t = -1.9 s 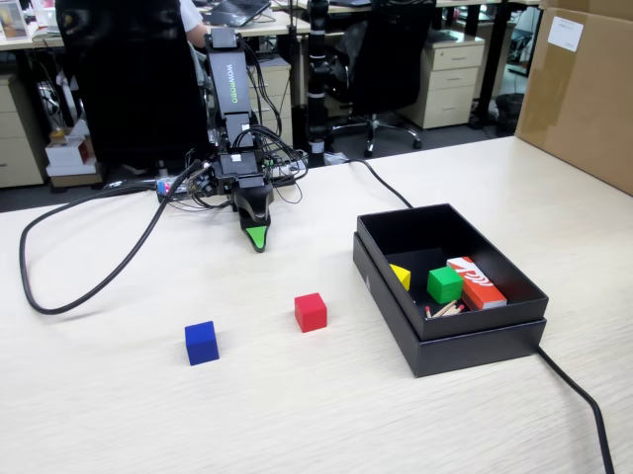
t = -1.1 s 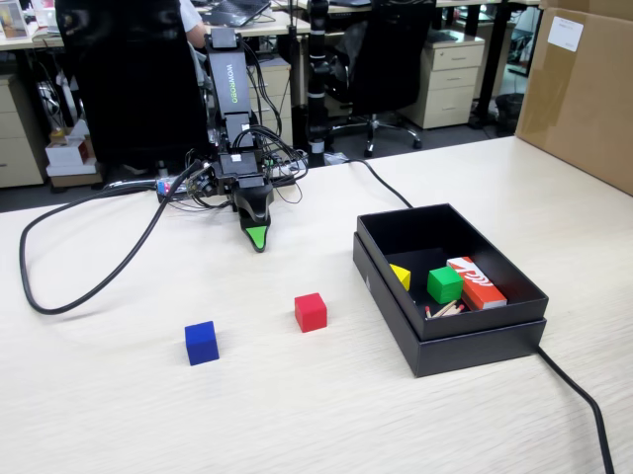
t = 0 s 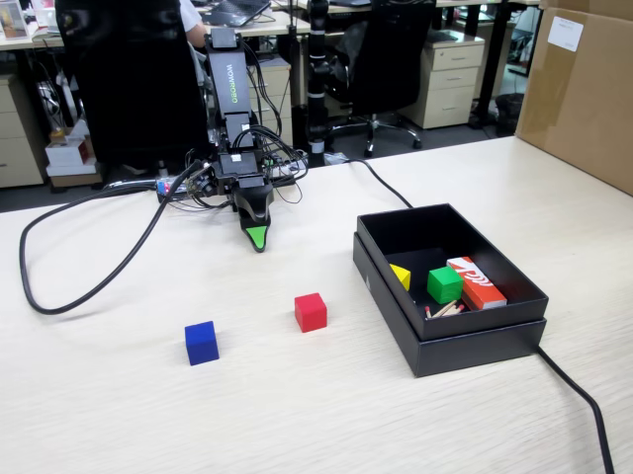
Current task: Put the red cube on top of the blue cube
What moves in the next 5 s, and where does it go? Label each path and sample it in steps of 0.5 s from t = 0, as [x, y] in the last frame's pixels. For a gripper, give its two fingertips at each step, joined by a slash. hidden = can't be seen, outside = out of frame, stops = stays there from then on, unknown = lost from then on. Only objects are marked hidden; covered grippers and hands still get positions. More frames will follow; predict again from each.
black robot gripper: [260, 250]/[260, 218] [260, 250]/[260, 218] [260, 250]/[260, 218] [260, 250]/[260, 218] [260, 250]/[260, 218] [260, 250]/[260, 218] [261, 250]/[261, 218] [266, 249]/[269, 217] [280, 230]/[290, 220] [315, 247]/[331, 247] [311, 282]/[323, 293]

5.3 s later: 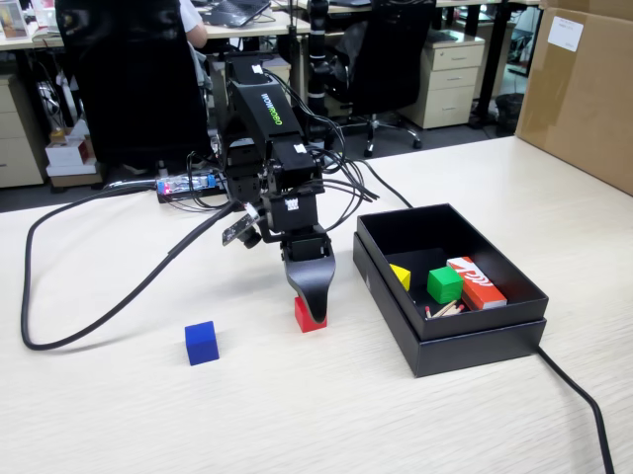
red cube: [311, 312] [311, 312] [300, 288] [289, 265] [265, 256] [232, 273] [198, 289] [194, 299] [197, 306] stops
black robot gripper: [309, 303]/[318, 320] [311, 307]/[320, 326] [300, 286]/[308, 302] [290, 265]/[296, 278] [267, 257]/[272, 269] [235, 274]/[236, 288] [202, 290]/[201, 306] [198, 300]/[196, 316] [201, 306]/[199, 323] stops

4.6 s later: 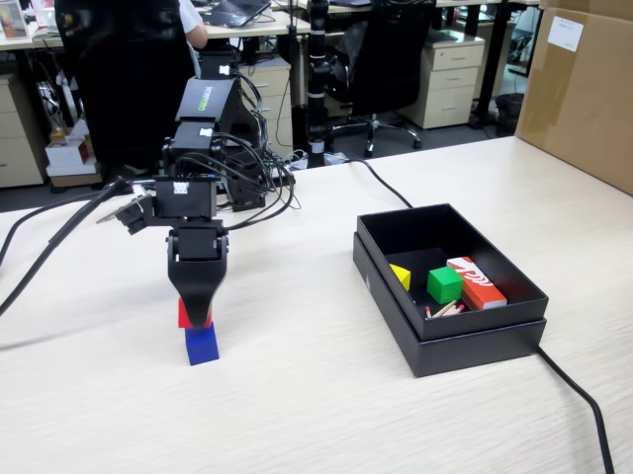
black robot gripper: [200, 309]/[198, 326] [200, 309]/[198, 326] [203, 311]/[201, 330] [230, 295]/[232, 311] [262, 278]/[270, 289] [281, 258]/[294, 260] [268, 241]/[278, 228] [267, 240]/[274, 220] [271, 243]/[276, 218] stops

